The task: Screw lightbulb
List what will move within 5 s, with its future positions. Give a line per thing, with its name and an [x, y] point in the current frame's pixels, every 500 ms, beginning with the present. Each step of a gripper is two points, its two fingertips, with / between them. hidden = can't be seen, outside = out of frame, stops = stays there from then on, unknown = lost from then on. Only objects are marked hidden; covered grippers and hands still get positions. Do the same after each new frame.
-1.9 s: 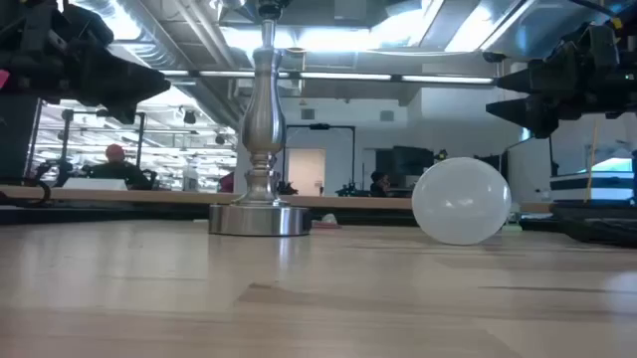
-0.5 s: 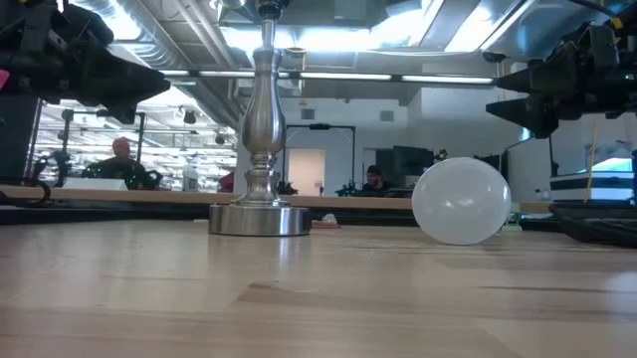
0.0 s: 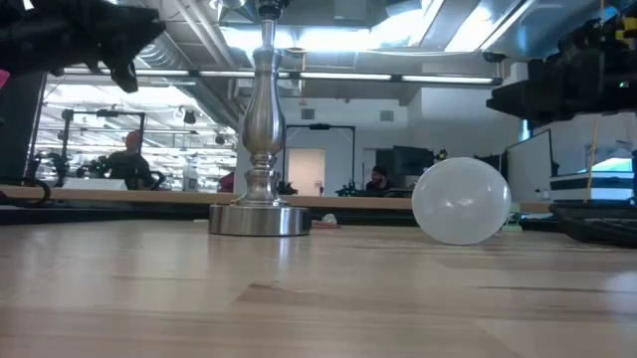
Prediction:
white light bulb: [462, 201] [462, 201] [462, 201] [462, 201] [462, 201] [462, 201] [461, 200] [458, 197] [453, 197] stops
robot's left gripper: [166, 29]/[161, 20] outside outside outside outside [478, 90]/[499, 74] [460, 180]/[477, 171] [473, 171]/[490, 160] [439, 143]/[441, 142] [378, 188]/[376, 193] [393, 196]/[393, 199]
robot's right gripper: [488, 105]/[485, 108] [495, 92]/[485, 104] [498, 75]/[486, 97] [501, 76]/[487, 104] [486, 137]/[478, 147] [479, 139]/[476, 148] [481, 144]/[478, 152] [508, 134]/[485, 155] [515, 145]/[486, 167] [497, 173]/[472, 191] [463, 205]/[440, 221]

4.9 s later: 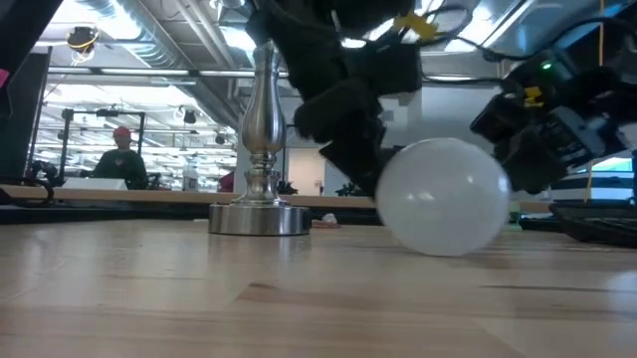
white light bulb: [443, 197] [479, 200] [508, 203] [503, 202] [526, 204] [531, 205] [533, 199] [536, 192] [524, 114] [503, 3] hidden
robot's left gripper: [388, 199]/[387, 203] [424, 186]/[427, 187] [430, 179]/[433, 181] [441, 187]/[440, 192] [466, 218]/[464, 233] [479, 215]/[487, 220] [481, 217]/[493, 219] [494, 228]/[514, 229] [492, 149]/[504, 143] outside outside
robot's right gripper: [468, 202]/[446, 216] [423, 207]/[407, 222] [431, 159]/[418, 172] [470, 76]/[461, 94] [473, 83]/[465, 101] [472, 84]/[465, 102] [472, 84]/[465, 102] [472, 84]/[465, 103] [475, 61]/[467, 82] [477, 2]/[455, 40] outside

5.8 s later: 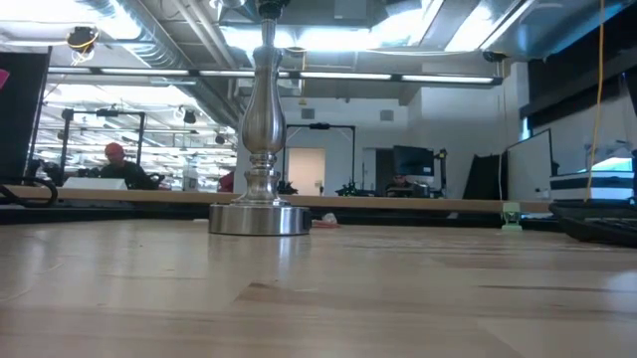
silver metal lamp: [262, 144] [262, 144] [262, 144] [262, 144] [262, 144] [261, 144] [261, 143] [261, 142] [255, 134] [248, 124] [243, 114]
robot's right gripper: outside outside outside outside [365, 24]/[366, 40] [270, 97]/[278, 109] [247, 86]/[257, 97] [248, 86]/[253, 92] [236, 69]/[243, 77] [237, 69]/[245, 77] [231, 56]/[238, 66]

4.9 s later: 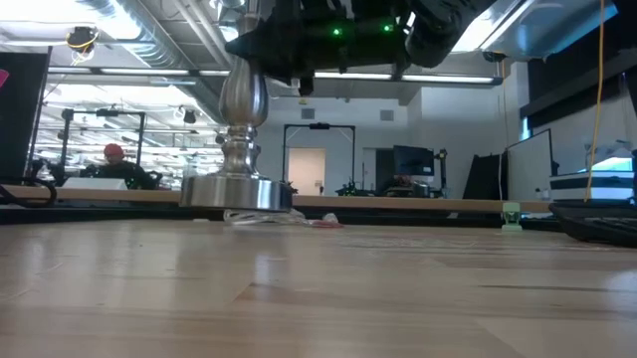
silver metal lamp: [242, 116] [246, 104] [250, 91] [266, 75] [307, 72] [292, 90] [277, 120] [263, 144] [259, 134] stops
robot's left gripper: outside outside outside outside outside outside outside [287, 2]/outside outside outside outside
robot's right gripper: [231, 55]/[238, 65] [232, 55]/[239, 65] [238, 12]/[242, 25] outside outside outside/[256, 11] [254, 75]/[257, 80] [250, 81]/[256, 87] [248, 74]/[254, 81] [247, 68]/[253, 76] [247, 69]/[253, 76]

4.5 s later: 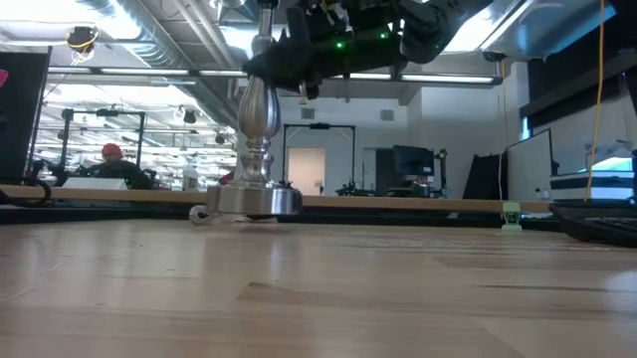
silver metal lamp: [257, 128] [259, 130] [262, 143] [261, 144] [260, 145] [260, 145] [270, 136] [295, 101] [301, 86] [294, 89] [286, 91]
robot's right gripper: [247, 68]/[253, 76] [247, 69]/[253, 76] [253, 89]/[257, 96] [247, 98]/[252, 105] [245, 96]/[251, 103] [245, 96]/[250, 103] [252, 69]/[254, 79] outside/[251, 2] outside outside outside

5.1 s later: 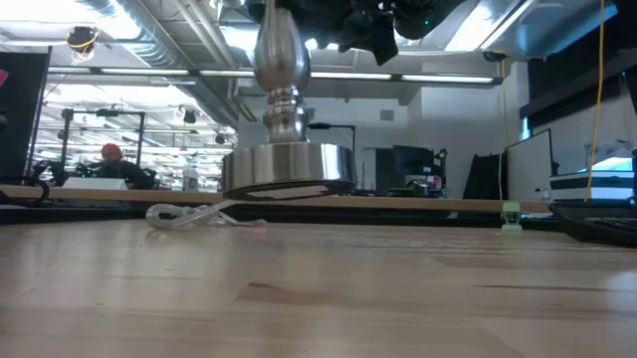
silver metal lamp: [285, 92] [279, 98] [272, 99] [280, 94] [280, 113] [271, 114] [273, 118] [275, 115] [281, 96] [293, 79] [305, 62]
robot's right gripper: outside/[251, 4] [254, 11]/[247, 24] [251, 25]/[247, 36] [265, 28]/[262, 39] [259, 63]/[260, 69] [256, 60]/[258, 65] [256, 62]/[258, 68] [256, 62]/[258, 68] [262, 23]/[259, 33] outside outside

